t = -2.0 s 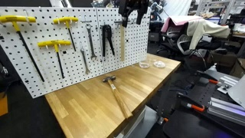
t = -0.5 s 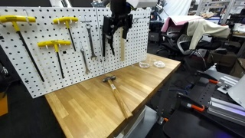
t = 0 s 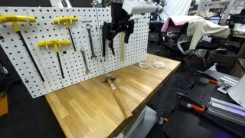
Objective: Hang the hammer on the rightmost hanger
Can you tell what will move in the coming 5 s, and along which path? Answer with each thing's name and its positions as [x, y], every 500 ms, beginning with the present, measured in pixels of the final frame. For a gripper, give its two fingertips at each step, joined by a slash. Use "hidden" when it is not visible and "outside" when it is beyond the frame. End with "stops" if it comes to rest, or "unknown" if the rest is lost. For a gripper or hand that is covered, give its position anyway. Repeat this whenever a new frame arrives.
ball-peen hammer with brown wooden handle: [118, 96] [118, 96] [118, 96] [118, 96] [118, 96] [118, 96] [118, 96] [118, 96] [118, 96] [119, 90] [123, 74]
gripper: [125, 42]/[111, 47] [121, 56]/[106, 61] [121, 55]/[106, 59] [123, 64]/[109, 69] [121, 70]/[107, 75] [120, 77]/[106, 82] [119, 79]/[105, 84] [118, 83]/[106, 87] [114, 85]/[109, 87] [111, 81]/[108, 82] [116, 62]/[112, 63]

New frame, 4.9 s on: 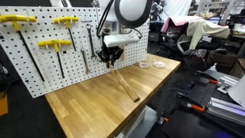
ball-peen hammer with brown wooden handle: [121, 79] [130, 62] [139, 45] [148, 43] [151, 47] [153, 49] [156, 50] [158, 42] [160, 33] stops
gripper: [112, 66]/[108, 67] [127, 51]/[123, 53] [133, 31]/[129, 32] [143, 30]/[139, 31] [143, 33]/[140, 35] [141, 33]/[138, 35] [143, 35]/[140, 36] [151, 31]/[148, 32] [154, 19]/[150, 20] stops

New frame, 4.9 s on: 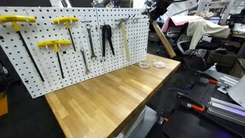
ball-peen hammer with brown wooden handle: [160, 33] [156, 32] [152, 32] [152, 30] [154, 28] [156, 25] [154, 26] [151, 24] [146, 23] [143, 27] [140, 32]
gripper: [153, 21]/[150, 22] [152, 20]/[149, 21] [147, 18]/[144, 19] [145, 17]/[142, 18] [145, 15]/[142, 16] [150, 13]/[147, 14] [148, 13]/[145, 14] [146, 11]/[143, 11] [141, 10]/[138, 11] [138, 13]/[136, 14] [140, 14]/[135, 15]

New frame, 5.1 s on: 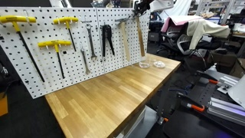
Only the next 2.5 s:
gripper: [140, 14]/[135, 15] [141, 14]/[135, 15] [144, 13]/[135, 15] [148, 12]/[138, 14] [150, 11]/[139, 13] [152, 10]/[141, 11]

